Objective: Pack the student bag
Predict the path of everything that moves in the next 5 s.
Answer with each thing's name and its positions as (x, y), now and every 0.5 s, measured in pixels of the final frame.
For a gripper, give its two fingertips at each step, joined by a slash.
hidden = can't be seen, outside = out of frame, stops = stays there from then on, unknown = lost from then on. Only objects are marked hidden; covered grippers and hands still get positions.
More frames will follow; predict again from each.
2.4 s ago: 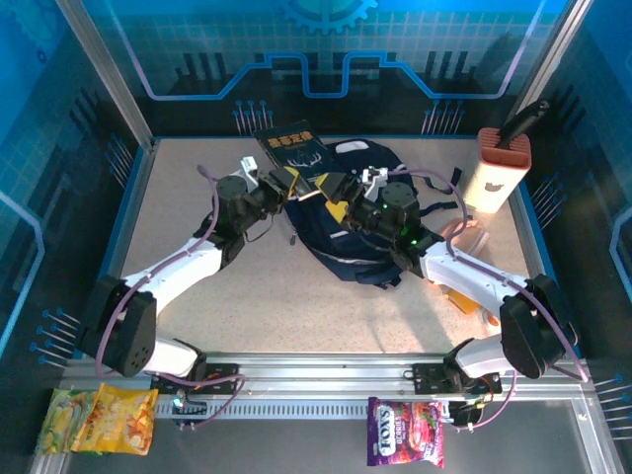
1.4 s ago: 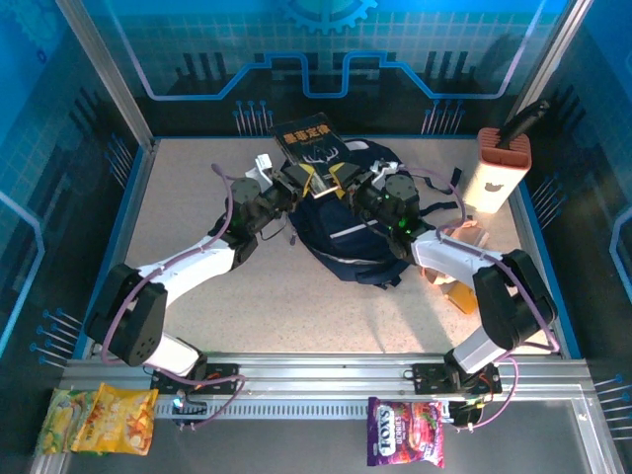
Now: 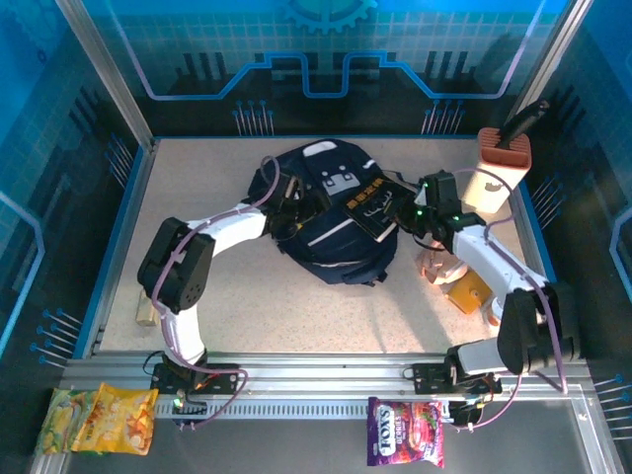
black book with orange title: (380, 205) (391, 186) (417, 188) (424, 196) (422, 205) (411, 215) (387, 217) (344, 207) hidden hidden hidden
navy blue backpack: (327, 209) (315, 211) (311, 211) (311, 211) (311, 211) (311, 212) (312, 212) (316, 212) stops
robot's left gripper: (306, 220)/(326, 207) (294, 216)/(321, 215) (329, 225)/(347, 237) (333, 229)/(346, 242) (336, 235)/(341, 239) (328, 203)/(328, 203) (327, 191)/(328, 191) (333, 187)/(333, 187) (333, 184)/(334, 184) (331, 183)/(332, 183) (327, 195)/(350, 198)
robot's right gripper: (388, 212)/(392, 215) (393, 194)/(397, 196) (428, 197)/(431, 200) (432, 209)/(435, 212) (432, 212)/(435, 215) (435, 219)/(438, 221) (393, 228)/(396, 231) (361, 218)/(363, 222) (339, 198)/(342, 204) (358, 216)/(367, 236) (392, 224)/(412, 246)

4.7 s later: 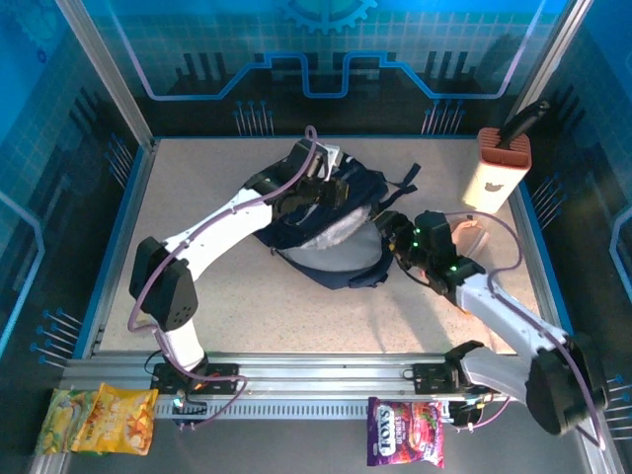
navy blue backpack: (320, 215) (318, 216) (318, 216) (318, 216) (315, 214) (314, 209) (315, 203) (316, 196) stops
robot's left gripper: (334, 188)/(342, 190) (295, 210)/(320, 208) (243, 242)/(262, 227) (252, 243)/(263, 232) (261, 234)/(262, 233) (255, 226)/(255, 225) (263, 227)/(264, 226) (273, 225)/(273, 225) (275, 228)/(276, 227) stops
robot's right gripper: (379, 221)/(391, 244) (386, 223)/(410, 244) (372, 229)/(398, 248) (368, 235)/(391, 254) (360, 240)/(379, 256) (352, 215)/(370, 225) (353, 213)/(383, 219) (297, 263)/(318, 262) (282, 254)/(295, 254) (293, 249)/(305, 249) (298, 246)/(303, 246)

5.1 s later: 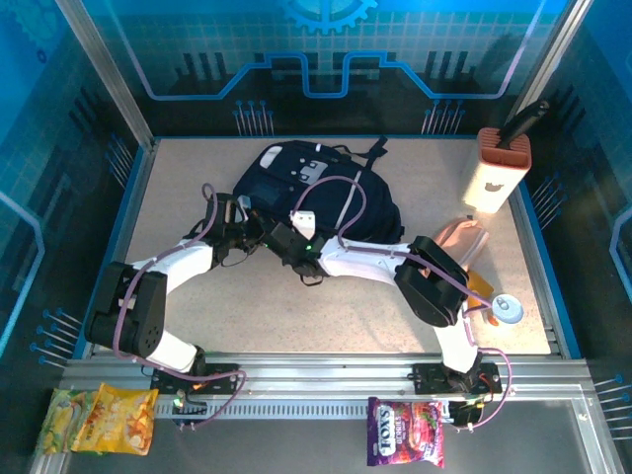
navy blue backpack: (318, 198) (318, 198) (315, 197) (310, 196) (306, 195) (306, 195) (307, 197) (307, 196) (307, 195) (300, 198) (291, 204)
robot's left gripper: (277, 228)/(278, 228) (274, 231)/(275, 231) (274, 232)/(275, 231) (244, 230)/(256, 214) (266, 247)/(273, 230) (277, 241)/(278, 238) (278, 239)/(278, 238) (277, 238)/(277, 238) (277, 235)/(278, 235) (247, 222)/(258, 208) (227, 253)/(242, 234)
robot's right gripper: (299, 246)/(303, 246) (330, 259)/(332, 259) (354, 258)/(354, 258) (304, 257)/(304, 257) (288, 255)/(288, 255) (294, 258)/(294, 258) (347, 258)/(348, 258) (344, 255)/(348, 254) (363, 246)/(363, 246) (323, 241)/(323, 241) (273, 258)/(273, 258)

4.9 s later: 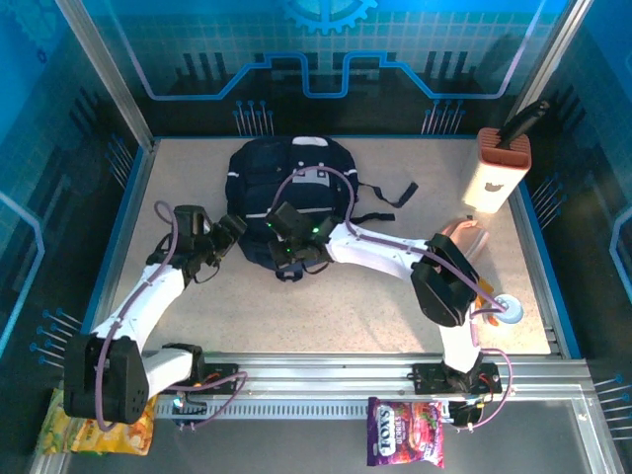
navy blue backpack: (291, 203) (289, 205) (289, 206) (289, 206) (289, 206) (287, 205) (287, 205) (287, 205) (292, 210) (298, 217) (300, 220)
robot's left gripper: (227, 246)/(242, 227) (236, 259)/(246, 244) (243, 254)/(244, 253) (244, 254)/(245, 253) (244, 255)/(245, 253) (244, 255)/(245, 254) (233, 253)/(246, 241) (263, 222)/(287, 217) (294, 223)/(317, 232) (314, 239)/(332, 257) (320, 238)/(330, 250)
robot's right gripper: (281, 253)/(281, 253) (265, 263)/(265, 263) (283, 271)/(283, 271) (321, 261)/(321, 261) (348, 237)/(349, 236) (351, 221)/(355, 219) (354, 221)/(373, 224) (335, 226)/(346, 234) (340, 237)/(341, 238) (355, 242)/(365, 249) (375, 229)/(389, 239)

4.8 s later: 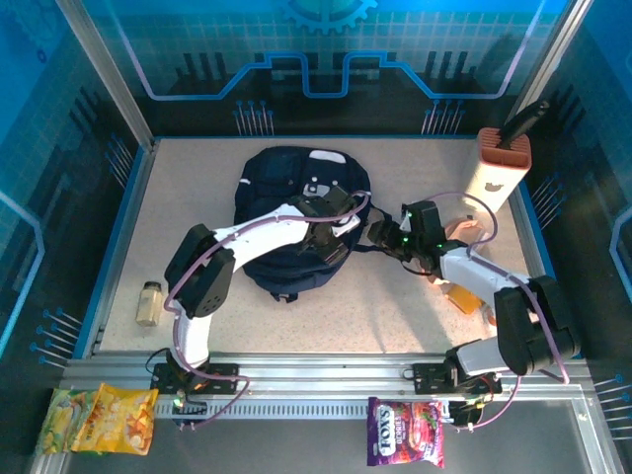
robot's left gripper: (319, 237)/(334, 254) (327, 240)/(330, 243) (322, 233)/(322, 233) (321, 235)/(322, 235) (321, 235)/(322, 235) (321, 235)/(322, 235) (320, 234)/(321, 234) (319, 227)/(319, 227) (327, 216)/(328, 216) (328, 210)/(329, 210) (331, 205)/(331, 205)
robot's right gripper: (370, 233)/(383, 242) (374, 225)/(391, 235) (352, 195)/(369, 203) (335, 191)/(347, 193) (338, 206)/(345, 207) (339, 209)/(345, 209) (345, 209)/(345, 209) (343, 216)/(343, 216) (340, 222)/(340, 222) (319, 235)/(319, 235) (337, 231)/(348, 231)

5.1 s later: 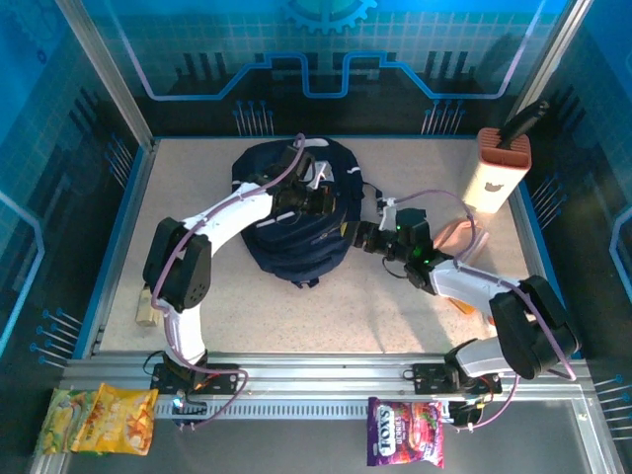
robot's left gripper: (331, 206)/(331, 206) (327, 206)/(327, 206) (319, 208)/(329, 208) (287, 245)/(307, 244) (294, 246)/(314, 244) (301, 245)/(316, 242) (306, 243)/(314, 242) (306, 242)/(307, 242) (283, 257)/(283, 256) (295, 247)/(295, 247) (314, 246)/(315, 246)
robot's right gripper: (344, 227)/(355, 229) (340, 206)/(347, 215) (332, 212)/(333, 214) (331, 210)/(332, 212) (324, 209)/(325, 211) (324, 208)/(325, 209) (323, 207)/(324, 208) (323, 207)/(324, 209) (330, 211)/(331, 212) (321, 208)/(326, 220) (328, 215)/(333, 225)

